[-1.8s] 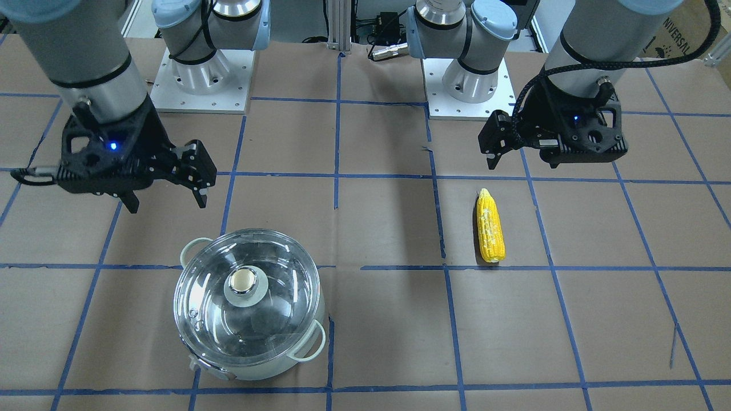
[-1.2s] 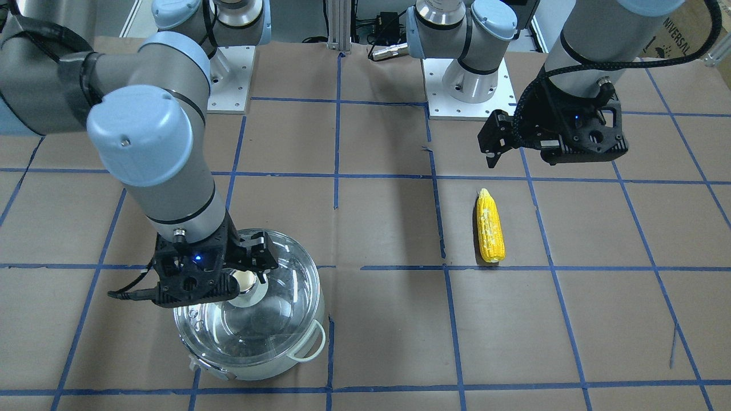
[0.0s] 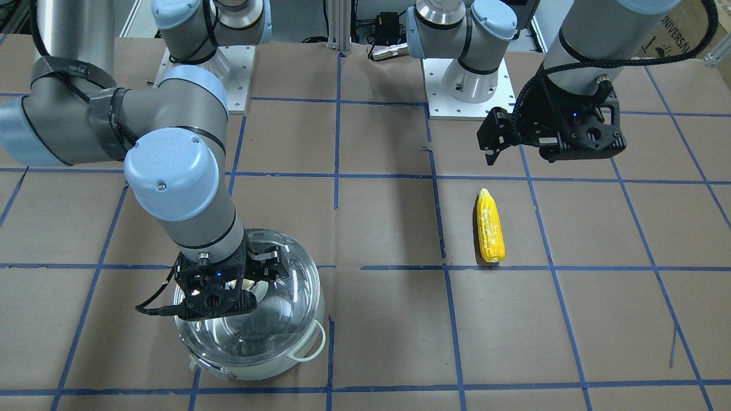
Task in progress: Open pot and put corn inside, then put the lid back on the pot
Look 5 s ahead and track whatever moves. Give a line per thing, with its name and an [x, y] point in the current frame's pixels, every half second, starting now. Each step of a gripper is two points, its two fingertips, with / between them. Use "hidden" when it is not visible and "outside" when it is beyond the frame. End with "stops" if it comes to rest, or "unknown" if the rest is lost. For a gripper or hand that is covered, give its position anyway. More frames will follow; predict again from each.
glass pot lid: [246, 296] [246, 296] [235, 280] [223, 263] [174, 215] [137, 182] [133, 189] [108, 190] [81, 190] [65, 191] [62, 192]
yellow corn cob: [490, 226] [490, 226] [490, 226] [490, 226] [490, 226] [490, 226] [490, 226] [468, 230] [443, 234] [397, 247] [322, 273]
robot's left gripper: [546, 158]/[490, 160] [545, 157]/[490, 159] [548, 158]/[492, 160] [552, 173]/[498, 172] [542, 216]/[497, 213] [517, 237]/[477, 233] [506, 238]/[470, 234] [496, 235]/[479, 233] [472, 238]/[459, 237] [395, 260]/[380, 260] [312, 284]/[296, 285]
robot's right gripper: [270, 286]/[217, 294] [258, 284]/[224, 289] [249, 274]/[219, 278] [224, 223]/[189, 228] [164, 153]/[127, 158] [147, 164]/[112, 168] [143, 170]/[108, 174] [136, 172]/[100, 175] [90, 173]/[54, 173] [74, 174]/[38, 174] [69, 175]/[34, 175]

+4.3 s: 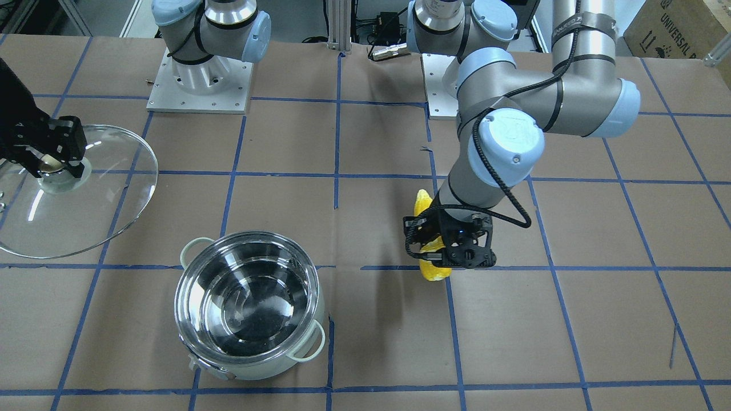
glass pot lid: [66, 191] [63, 191] [61, 192] [62, 192] [62, 192] [81, 202] [147, 237] [212, 273] [244, 288] stops
yellow corn cob: [429, 236] [355, 262] [283, 286] [267, 301] [255, 308] [246, 313] stops
robot's left gripper: [436, 248]/[421, 248] [338, 276]/[322, 276] [292, 293]/[275, 295] [278, 307]/[259, 308] [293, 304]/[244, 304] [352, 300]/[295, 294] [461, 253]/[402, 249] [525, 188]/[467, 186] [545, 162]/[486, 160] [555, 163]/[496, 160] [549, 160]/[491, 158]
robot's right gripper: [76, 173]/[41, 173] [71, 175]/[35, 174] [68, 175]/[33, 175] [70, 175]/[35, 175] [71, 175]/[36, 175] [84, 179]/[49, 179] [183, 223]/[151, 225] [242, 265]/[211, 270] [256, 277]/[227, 282] stops

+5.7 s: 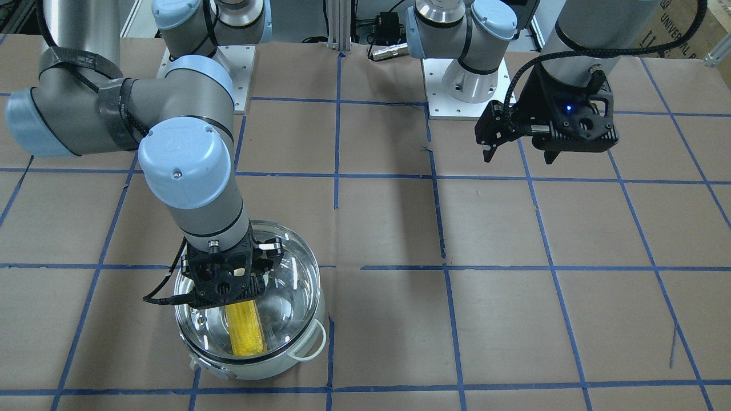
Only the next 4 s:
robot's right gripper: [258, 279]/[229, 285] [258, 283]/[228, 288] [258, 286]/[228, 291] [259, 288]/[229, 294] [269, 286]/[213, 296] [251, 254]/[192, 262] [200, 195]/[139, 197] [194, 156]/[134, 157] [193, 162]/[134, 159]

